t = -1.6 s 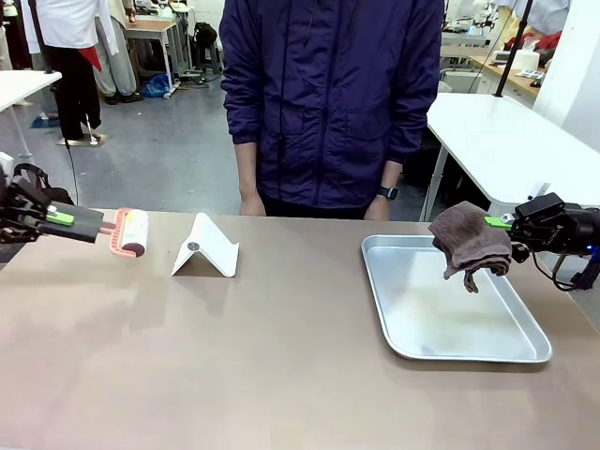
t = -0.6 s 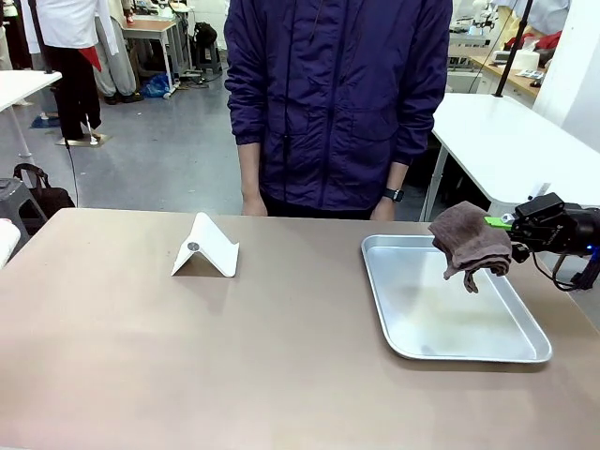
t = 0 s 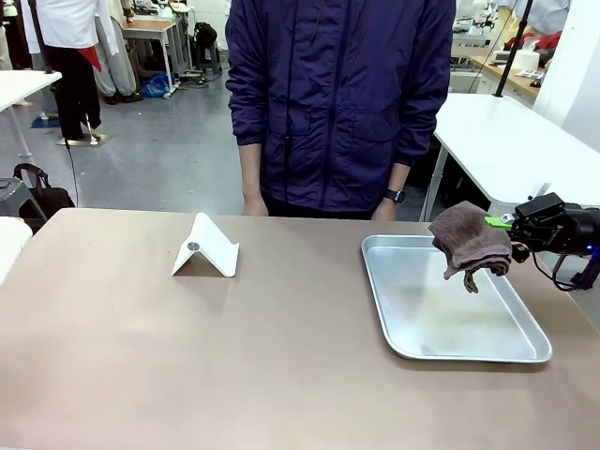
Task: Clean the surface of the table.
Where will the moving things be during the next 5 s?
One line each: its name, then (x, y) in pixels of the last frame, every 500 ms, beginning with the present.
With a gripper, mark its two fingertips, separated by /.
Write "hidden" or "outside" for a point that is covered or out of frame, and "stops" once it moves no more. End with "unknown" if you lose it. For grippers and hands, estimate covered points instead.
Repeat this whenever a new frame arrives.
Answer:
pink lint roller with black handle: (7, 247) (7, 247) (7, 247) (10, 244) (37, 229) (120, 194) (159, 193) (187, 200) (202, 210) (209, 220) (214, 222)
brown cloth: (472, 243) (472, 243) (472, 243) (466, 242) (427, 239) (341, 248) (324, 255) (324, 262) (323, 267) (321, 272) (319, 279)
robot's left gripper: outside outside outside outside outside (85, 168)/(78, 177) (162, 181)/(152, 188) (184, 188)/(174, 194) (181, 185)/(171, 191) (196, 197)/(186, 203) (201, 198)/(192, 202)
robot's right gripper: (483, 228)/(485, 224) (483, 228)/(485, 224) (483, 228)/(485, 224) (483, 228)/(485, 224) (429, 226)/(430, 222) (335, 236)/(335, 233) (321, 248)/(320, 246) (325, 253)/(324, 251) (326, 253)/(324, 251) (324, 268)/(321, 266) (326, 273)/(323, 272)

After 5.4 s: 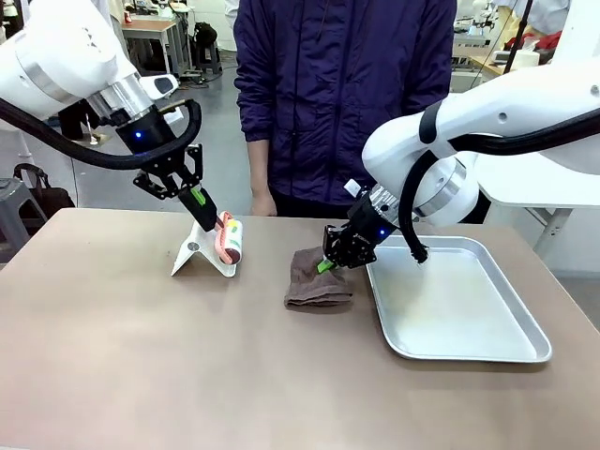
pink lint roller with black handle: (217, 226) (217, 235) (217, 239) (215, 239) stops
robot's left gripper: (204, 205)/(195, 210) (205, 217)/(196, 222) (206, 219)/(197, 224) (215, 209)/(181, 226) (207, 203)/(175, 219) (189, 181)/(150, 205) (178, 175)/(140, 202) (103, 192)/(88, 230) (37, 198)/(47, 248) (24, 179)/(44, 232) (23, 180)/(42, 234)
robot's right gripper: (324, 273)/(320, 272) (324, 274)/(321, 272) (323, 276)/(320, 274) (336, 281)/(310, 268) (334, 280)/(312, 268) (339, 277)/(308, 260) (355, 253)/(319, 249) (368, 249)/(338, 225) (457, 240)/(457, 198) (501, 246)/(515, 202) (497, 240)/(511, 195)

